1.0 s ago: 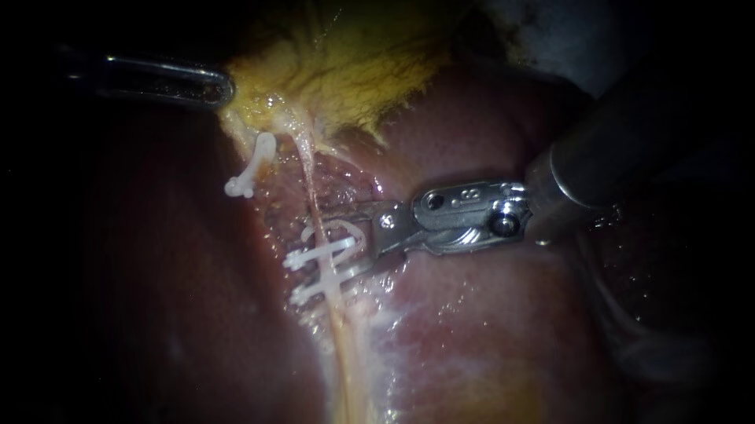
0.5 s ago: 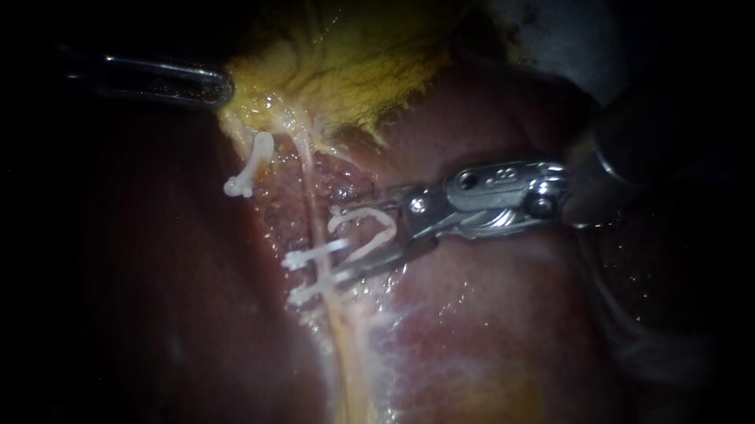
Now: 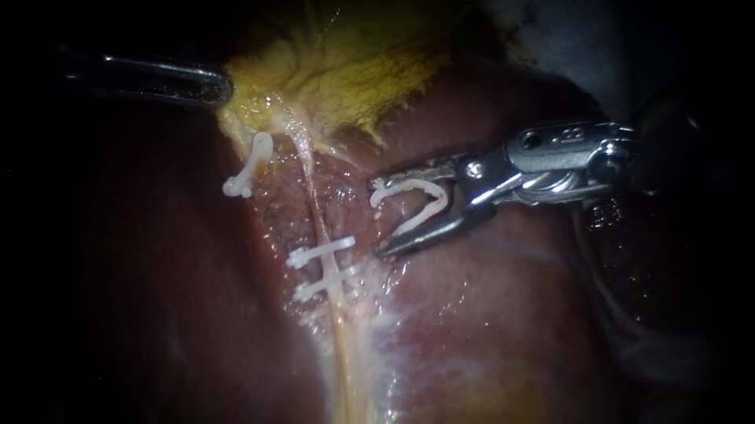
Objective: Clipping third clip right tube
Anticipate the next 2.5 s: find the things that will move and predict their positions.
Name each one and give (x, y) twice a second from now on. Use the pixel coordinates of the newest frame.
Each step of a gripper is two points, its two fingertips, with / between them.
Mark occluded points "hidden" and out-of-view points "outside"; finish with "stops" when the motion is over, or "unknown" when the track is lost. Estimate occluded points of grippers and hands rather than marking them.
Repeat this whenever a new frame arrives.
white surgical clip: (408, 206) (377, 186) (359, 198) (331, 200) (309, 201) (301, 197)
right gripper: (373, 184)/(376, 253) (342, 167)/(337, 227) (327, 187)/(324, 239) (294, 195)/(298, 231) (268, 193)/(273, 231) (258, 185)/(261, 224)

